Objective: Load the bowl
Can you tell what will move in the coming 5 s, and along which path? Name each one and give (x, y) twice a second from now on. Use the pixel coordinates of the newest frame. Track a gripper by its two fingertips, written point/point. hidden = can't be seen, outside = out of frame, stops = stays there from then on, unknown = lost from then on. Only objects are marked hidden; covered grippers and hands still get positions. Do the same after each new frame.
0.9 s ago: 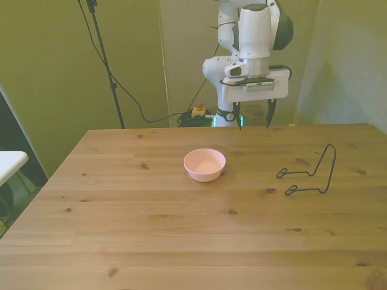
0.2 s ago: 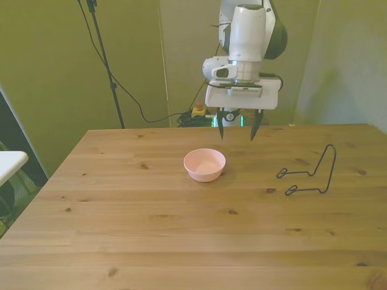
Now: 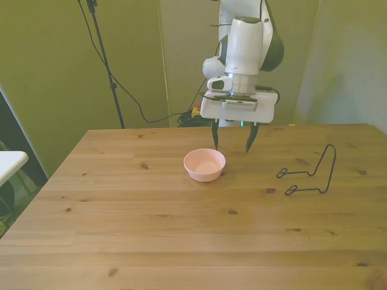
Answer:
pink bowl: (204, 165) (204, 165) (204, 165) (205, 165) (212, 165) (242, 163) (273, 161) (299, 159) (302, 156) (306, 154) (309, 157)
gripper: (218, 147)/(245, 150) (211, 161)/(237, 166) (209, 167)/(235, 172) (213, 170)/(229, 173) (222, 171)/(227, 172) (243, 165)/(243, 165) (272, 148)/(272, 148) (318, 151)/(318, 151) (320, 146)/(320, 146) (319, 140)/(319, 140) (321, 142)/(321, 142)

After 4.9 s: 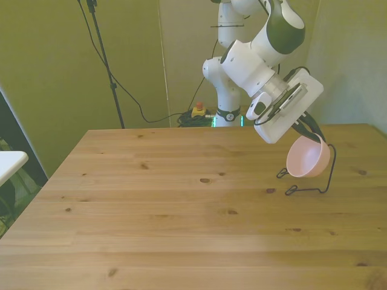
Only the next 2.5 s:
pink bowl: (308, 156) (312, 161) (310, 167) stops
gripper: (321, 141)/(321, 141) (323, 146)/(323, 146) (321, 152)/(321, 152) (317, 154)/(317, 154) (315, 152)/(322, 143) (289, 140)/(308, 124)

